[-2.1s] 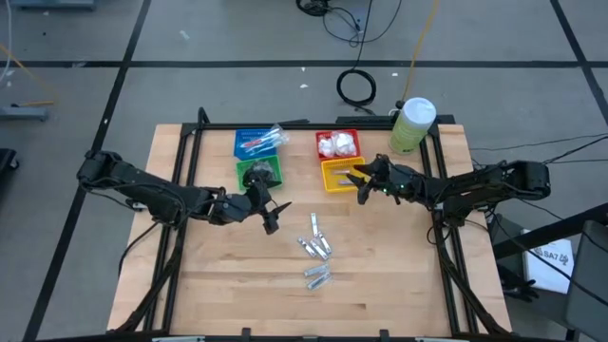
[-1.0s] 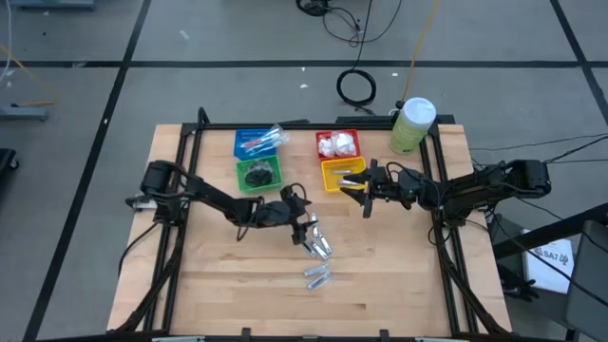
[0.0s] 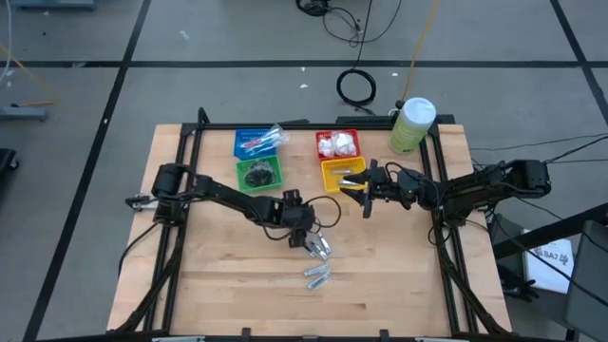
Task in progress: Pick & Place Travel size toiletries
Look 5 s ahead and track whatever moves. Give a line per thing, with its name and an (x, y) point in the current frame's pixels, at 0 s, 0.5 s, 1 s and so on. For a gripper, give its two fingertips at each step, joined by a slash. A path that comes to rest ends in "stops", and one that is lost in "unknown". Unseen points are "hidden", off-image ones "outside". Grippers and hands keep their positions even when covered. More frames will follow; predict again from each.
robot's left gripper: (302, 212)/(304, 230) (295, 206)/(295, 225) (289, 220)/(286, 238) (287, 230)/(285, 239) (293, 232)/(293, 234) (302, 194)/(302, 196) (307, 187)/(307, 188) (308, 187)/(308, 189) (310, 191)/(310, 193) (311, 194)/(312, 196) (320, 208)/(322, 223)
robot's right gripper: (340, 186)/(342, 177) (340, 187)/(342, 177) (340, 187)/(342, 177) (340, 187)/(342, 177) (340, 187)/(342, 177) (341, 180)/(344, 172) (325, 189)/(328, 180) (312, 196)/(313, 187) stops

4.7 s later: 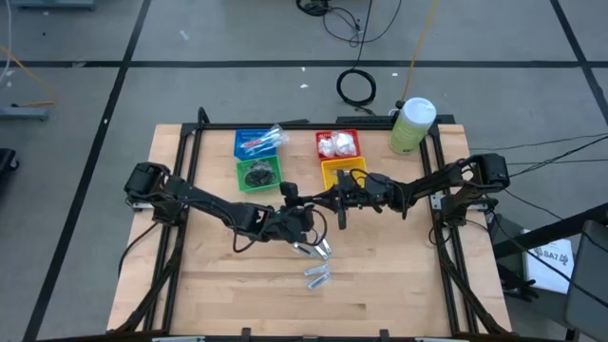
small silver toiletry tube: (304, 250) (304, 250) (304, 250) (304, 250) (304, 250) (304, 250) (304, 250) (304, 250) (305, 251) (305, 245) (305, 219)
robot's left gripper: (314, 198)/(315, 204) (315, 212)/(316, 231) (276, 198)/(281, 213) (266, 187)/(273, 199) (272, 190)/(278, 202) (285, 209)/(288, 223) (307, 239)/(305, 253) (303, 243)/(300, 257) (302, 244)/(300, 255) (299, 246)/(299, 247) (298, 216)/(298, 217)
robot's right gripper: (312, 196)/(312, 195) (314, 194)/(314, 193) (341, 178)/(342, 177) (351, 173)/(352, 172) (348, 174)/(353, 168) (343, 173)/(349, 165) (341, 176)/(346, 168) (341, 176)/(346, 168) (341, 175)/(346, 168) (341, 175)/(346, 168) (337, 179)/(341, 172)

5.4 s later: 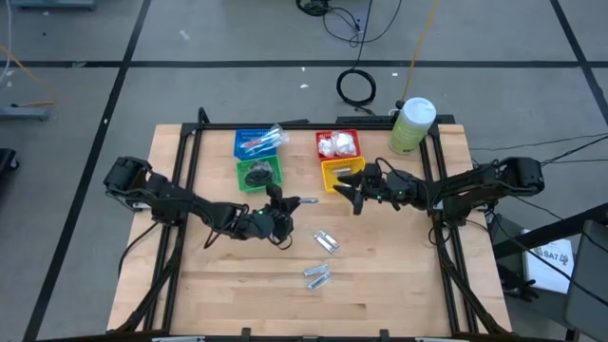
small silver toiletry tube: (307, 200) (308, 199) (307, 199) (307, 199) (308, 201) (308, 198) (326, 185) (349, 170) (346, 173) stops
robot's left gripper: (301, 200)/(301, 201) (301, 198)/(301, 199) (300, 198)/(300, 199) (299, 197)/(299, 199) (300, 202)/(300, 203) (302, 203)/(303, 209) (292, 196)/(297, 213) (264, 181)/(271, 195) (264, 184)/(271, 196) (269, 187)/(274, 199) (283, 203)/(287, 215)
robot's right gripper: (334, 184)/(337, 177) (315, 198)/(318, 187) (305, 205)/(306, 195) (305, 203)/(306, 197) (306, 202)/(306, 199) (306, 196)/(307, 193) (319, 186)/(320, 184) (350, 173)/(352, 171) (353, 172)/(356, 169) (347, 172)/(353, 166) (342, 179)/(346, 171)

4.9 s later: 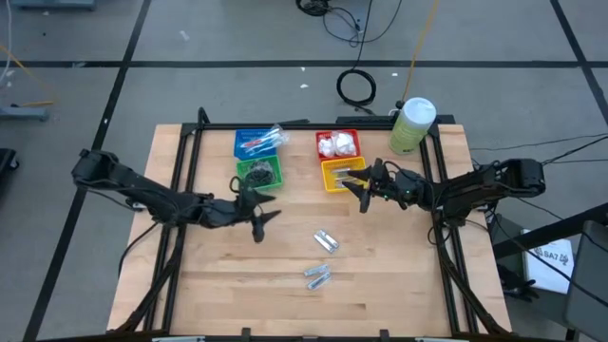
robot's left gripper: (278, 198)/(282, 210) (313, 227)/(312, 241) (325, 244)/(321, 257) (327, 232)/(325, 245) (327, 229)/(324, 241) (315, 246)/(312, 257) (325, 240)/(322, 253) (327, 241)/(324, 254) (328, 240)/(324, 252) (325, 244)/(323, 254) (322, 244)/(322, 245)

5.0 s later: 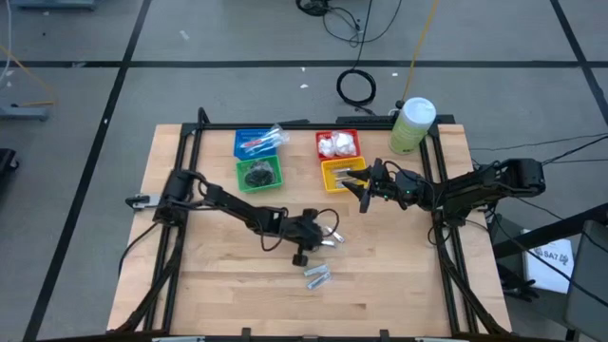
small silver toiletry tube: (325, 242) (312, 207) (310, 199) (311, 202) (313, 205) (313, 205) (313, 204) (313, 200) (324, 190) (344, 177) (347, 175)
robot's left gripper: (322, 244)/(322, 245) (310, 207)/(310, 207) (307, 198)/(307, 198) (308, 200)/(308, 201) (309, 203)/(309, 203) (309, 202)/(309, 203) (309, 204)/(309, 205) (313, 207)/(315, 219) (293, 188)/(297, 206) (279, 185)/(285, 199) (285, 189)/(291, 202)
robot's right gripper: (342, 180)/(346, 172) (339, 186)/(341, 178) (324, 204)/(326, 193) (316, 206)/(317, 195) (313, 205)/(315, 193) (314, 204)/(315, 196) (314, 203)/(315, 200) (314, 203)/(314, 200) (327, 190)/(328, 187) (349, 178)/(351, 175) (351, 176)/(353, 173)

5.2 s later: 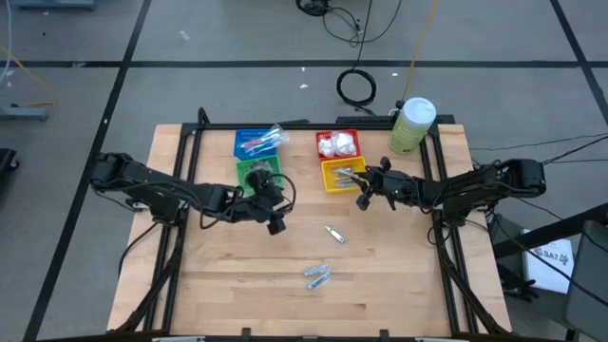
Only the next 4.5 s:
small silver toiletry tube: (334, 234) (334, 234) (334, 234) (334, 234) (334, 234) (334, 234) (334, 234) (334, 235) (333, 237) (332, 246)
robot's left gripper: (285, 189)/(291, 203) (285, 189)/(291, 203) (285, 189)/(291, 203) (286, 189)/(292, 203) (325, 205)/(329, 220) (333, 226)/(333, 240) (341, 226)/(339, 240) (331, 231)/(329, 244) (327, 238)/(324, 251) (326, 243)/(325, 249)

